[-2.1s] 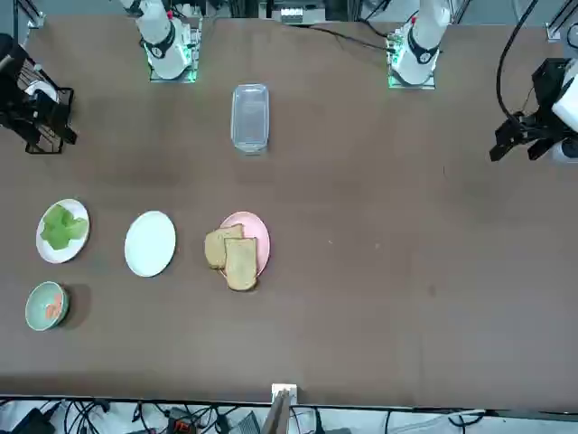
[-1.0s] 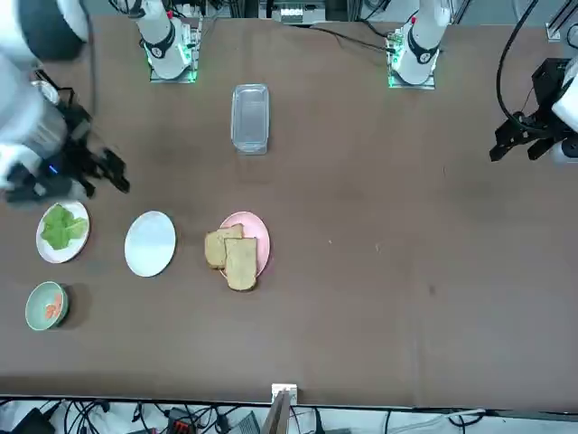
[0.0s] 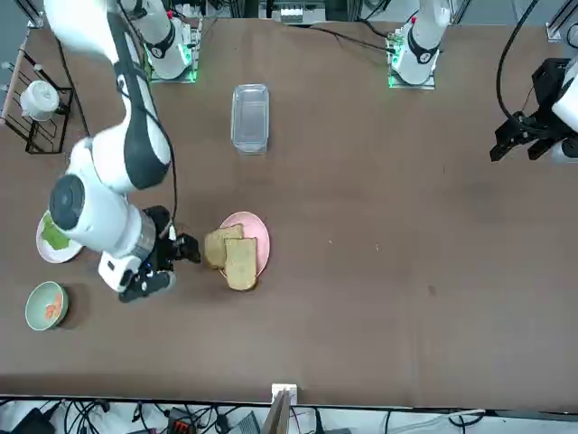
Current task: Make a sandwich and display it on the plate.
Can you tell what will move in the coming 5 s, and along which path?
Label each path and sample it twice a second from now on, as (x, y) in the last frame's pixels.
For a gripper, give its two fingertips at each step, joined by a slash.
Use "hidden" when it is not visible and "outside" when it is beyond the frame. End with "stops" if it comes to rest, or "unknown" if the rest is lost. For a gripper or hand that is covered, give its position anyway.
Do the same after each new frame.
left gripper: (199, 262)/(197, 243) (207, 261)/(204, 242) (215, 259)/(210, 241) (225, 265)/(218, 249) (237, 277)/(228, 262) (238, 279)/(229, 264) (238, 279)/(229, 264) (241, 278)/(231, 264) (243, 278)/(233, 265) (243, 279)/(233, 267) (242, 280)/(235, 273)

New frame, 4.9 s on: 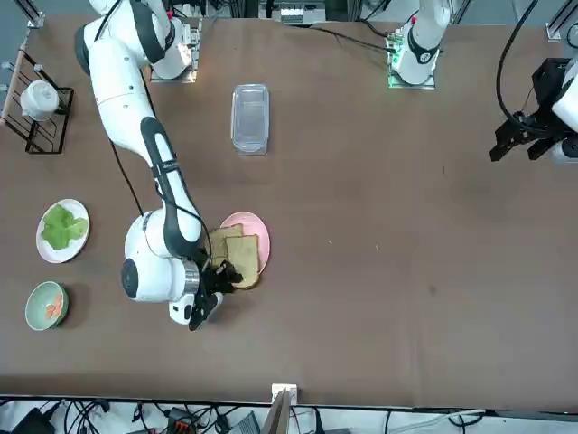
bread slice: (242, 261) (242, 261) (243, 262) (243, 266) (231, 259) (188, 254) (158, 247) (144, 250) (133, 252) (133, 252) (139, 253)
left gripper: (242, 279)/(235, 271) (240, 281)/(238, 278) (241, 284)/(238, 280) (240, 282)/(238, 278) (223, 281)/(222, 277) (176, 274)/(175, 269) (143, 264)/(142, 260) (127, 262)/(126, 258) (114, 261)/(113, 257) (115, 259)/(114, 255) (120, 258)/(120, 255)

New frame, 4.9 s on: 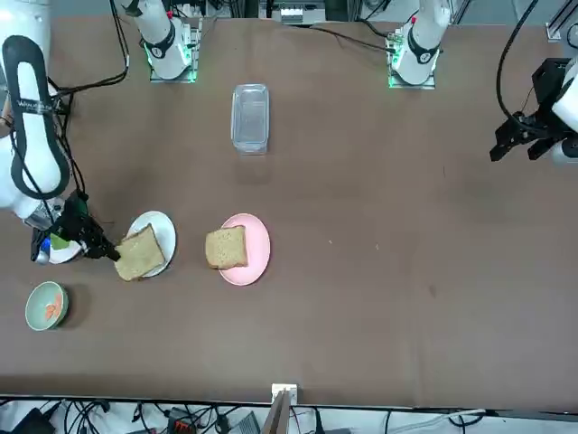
left gripper: (120, 259)/(119, 255) (122, 258)/(121, 255) (123, 258)/(122, 254) (124, 257)/(123, 253) (123, 257)/(123, 252) (123, 256)/(123, 250) (110, 260)/(108, 242) (93, 258)/(86, 236) (79, 258)/(68, 242) (74, 267)/(67, 254) (74, 280)/(70, 265)

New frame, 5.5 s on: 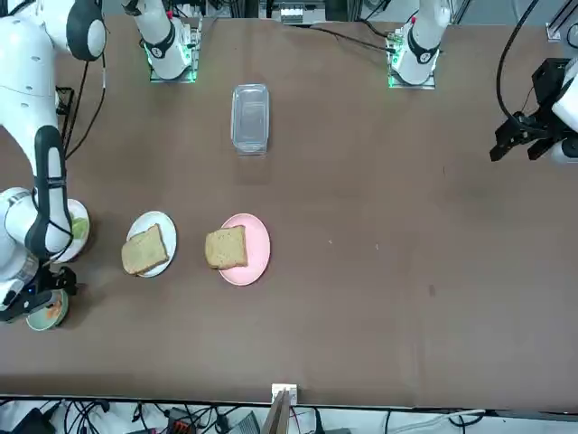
green bowl: (47, 306) (45, 308) (33, 303) (55, 287) (106, 263) (139, 249) (147, 245) (146, 241) (144, 242) stops
orange-pink food pieces: (53, 307) (51, 309) (40, 303) (47, 292) hidden hidden hidden hidden hidden hidden hidden
left gripper: (74, 294)/(73, 277) (70, 298)/(66, 290) (58, 290)/(55, 286) (76, 273)/(74, 269) (118, 254)/(117, 250) (147, 243)/(146, 240) (151, 237)/(150, 233) (144, 234)/(144, 231) (139, 236)/(139, 232) (135, 236)/(135, 232) (132, 237)/(132, 232)

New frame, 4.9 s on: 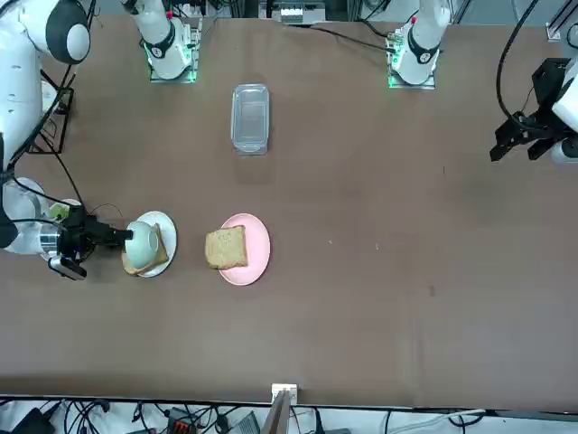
green bowl: (141, 245) (139, 245) (134, 245) (128, 244) (125, 245) (119, 245) (102, 252) (88, 268) (65, 291) (33, 311) (34, 314)
left gripper: (133, 237)/(133, 232) (130, 236)/(130, 232) (124, 235)/(124, 231) (118, 235)/(118, 231) (115, 236)/(115, 232) (108, 236)/(109, 232) (94, 243)/(94, 240) (88, 259)/(88, 255) (78, 280)/(77, 275) (58, 296)/(56, 292) (59, 301)/(56, 297)

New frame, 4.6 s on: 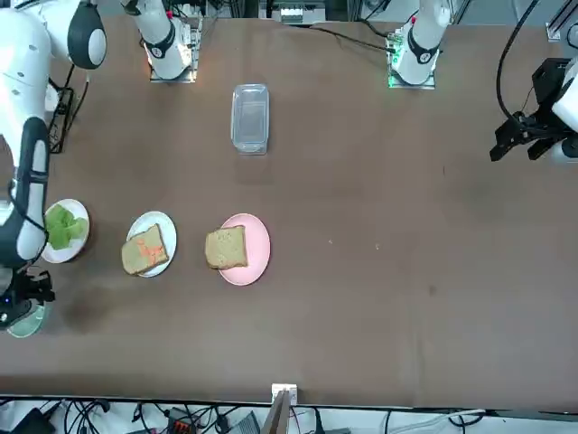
green bowl: (28, 314) (36, 315) (41, 311) stops
left gripper: (54, 298)/(51, 294) (61, 302)/(58, 297) (65, 300)/(61, 295) (60, 290)/(55, 281) (56, 280)/(50, 266) (55, 267)/(48, 251) (64, 246)/(58, 231) (74, 226)/(69, 210) (75, 219)/(71, 204) (74, 217)/(70, 202) (70, 218)/(67, 212)

